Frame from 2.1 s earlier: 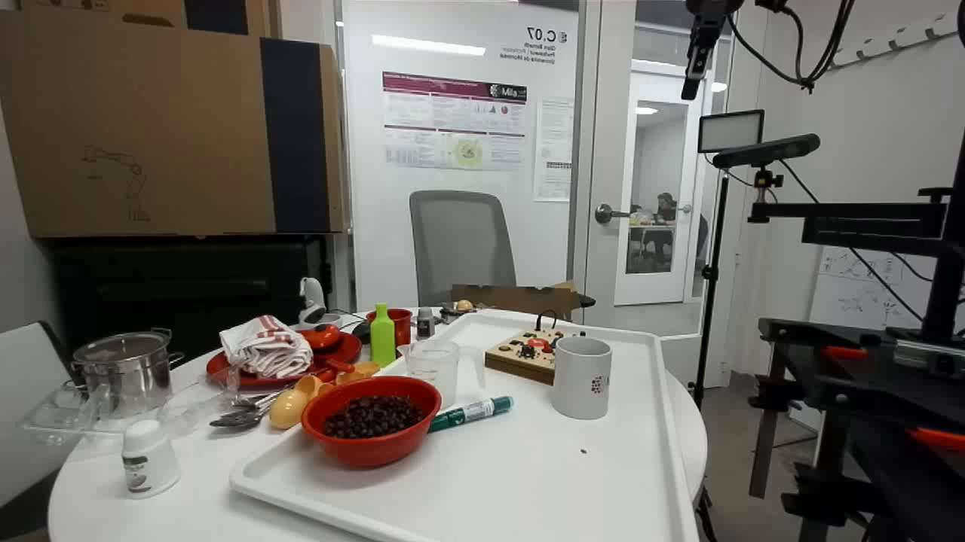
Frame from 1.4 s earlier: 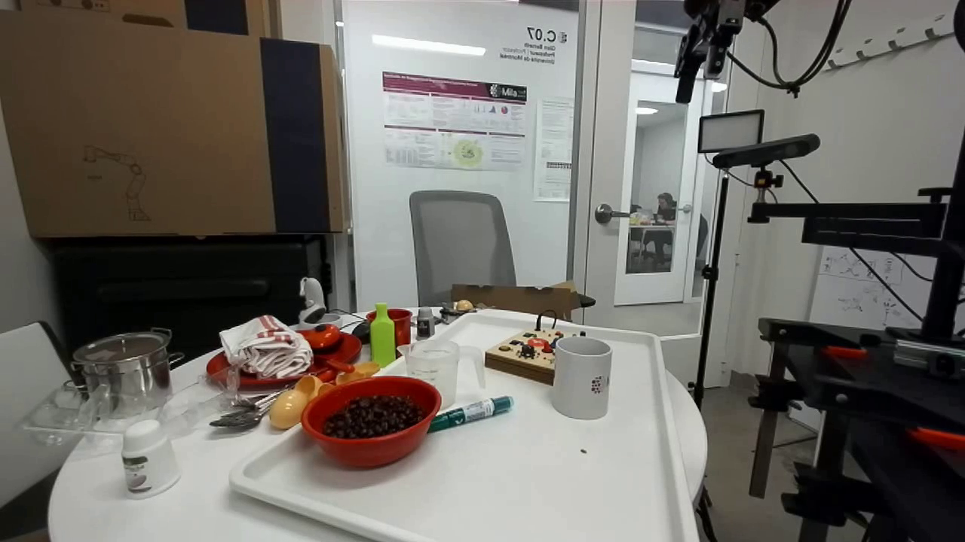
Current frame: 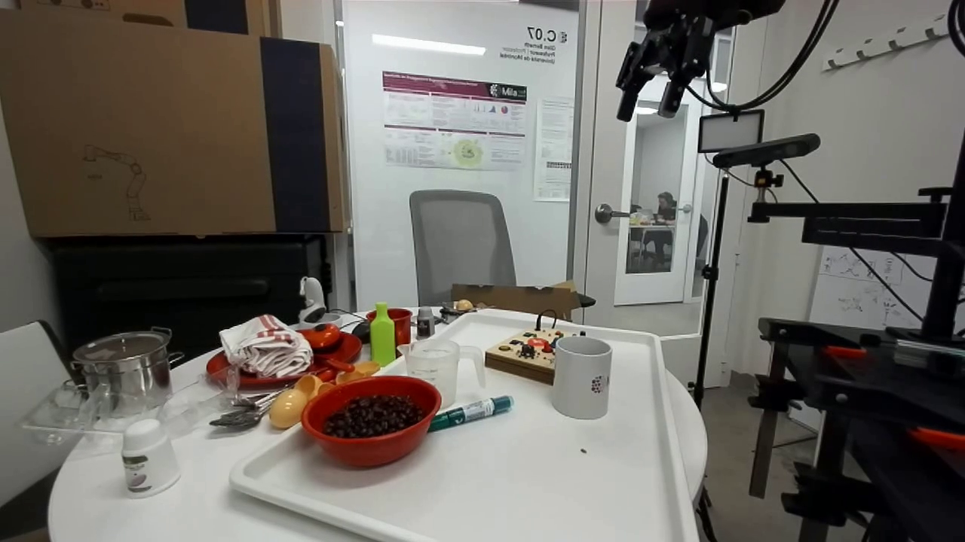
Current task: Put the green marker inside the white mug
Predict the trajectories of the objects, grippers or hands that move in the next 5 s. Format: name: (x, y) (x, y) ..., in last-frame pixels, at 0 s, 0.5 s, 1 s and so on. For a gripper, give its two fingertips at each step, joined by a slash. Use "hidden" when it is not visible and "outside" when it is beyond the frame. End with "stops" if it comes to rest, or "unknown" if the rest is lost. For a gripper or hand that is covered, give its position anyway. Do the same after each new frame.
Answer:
gripper: (624, 121)/(663, 118) (603, 109)/(650, 109) (561, 124)/(602, 142) (562, 200)/(601, 221) (555, 227)/(596, 244) (557, 243)/(600, 259) (533, 286)/(579, 307) (516, 308)/(555, 332) (533, 301)/(565, 323) (549, 306)/(585, 323) (521, 310)/(568, 327)

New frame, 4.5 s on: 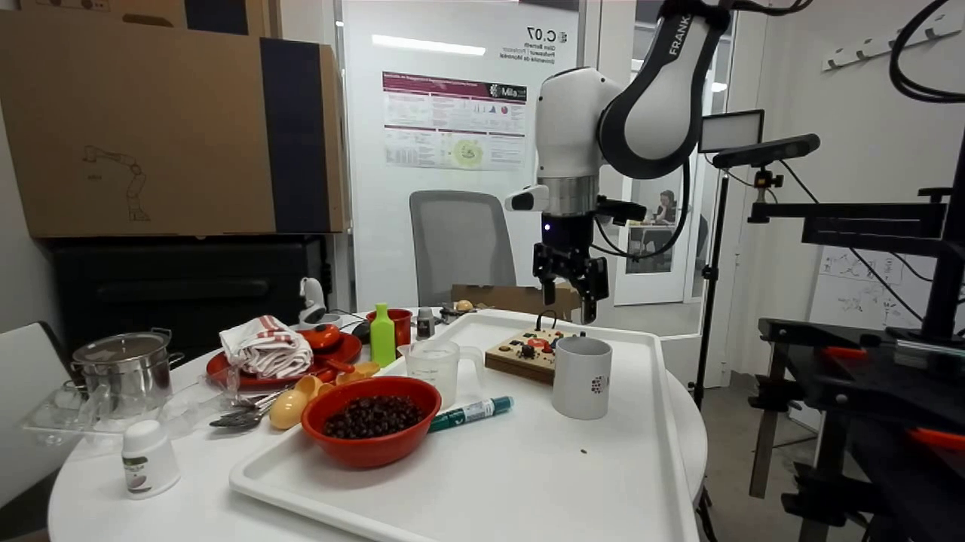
gripper: (551, 305)/(586, 323) (523, 311)/(569, 327) (494, 304)/(537, 323) (490, 307)/(531, 326) (501, 327)/(539, 347) (495, 345)/(530, 366) (500, 365)/(533, 388) (495, 376)/(528, 399) (490, 385)/(522, 411) stops

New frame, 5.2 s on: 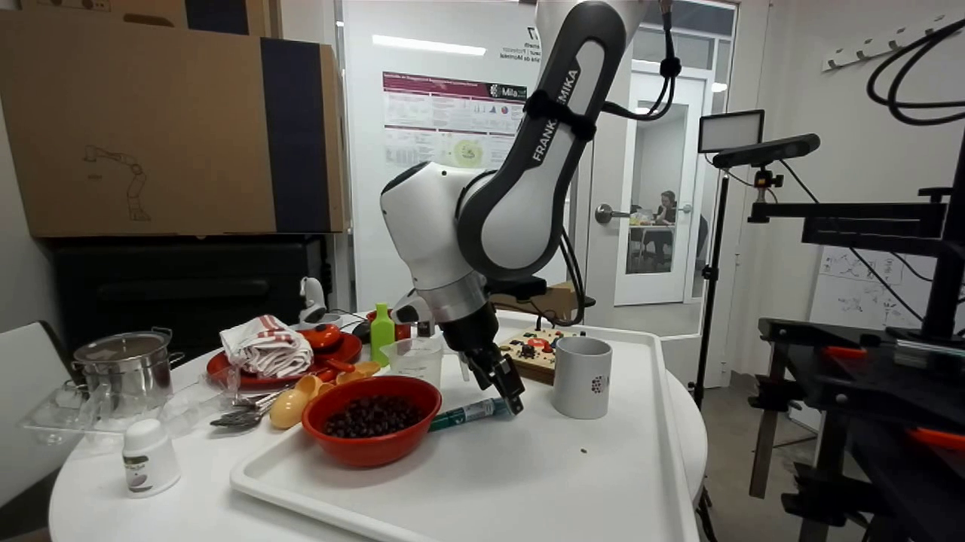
green marker: (469, 413) (466, 413) (463, 411) (448, 368) (472, 288) (494, 250) (517, 247) (561, 256) (597, 269) (606, 279) (600, 290)
red bowl of beans: (371, 420) (371, 420) (370, 420) (349, 427) stops
gripper: (489, 387)/(517, 412) (494, 399)/(507, 411) (495, 400)/(502, 407) (476, 365)/(484, 371) (491, 265)/(501, 270) (516, 219)/(528, 223) (527, 222)/(539, 226) (572, 228)/(584, 231) (607, 243)/(620, 245) (606, 245)/(620, 248) (602, 257)/(616, 259)

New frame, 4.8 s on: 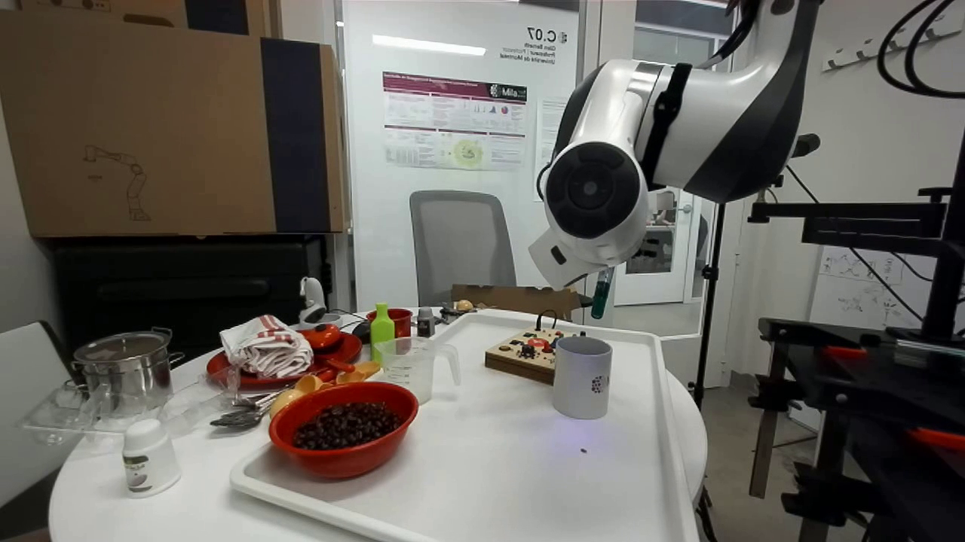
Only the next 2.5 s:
green marker: (605, 285) (594, 299) (585, 314) (584, 335) (583, 356) (582, 370)
gripper: (604, 250)/(618, 252) (593, 266)/(607, 269) (581, 272)/(603, 276) (562, 270)/(614, 279) (538, 235)/(589, 254) (536, 171)/(574, 203)

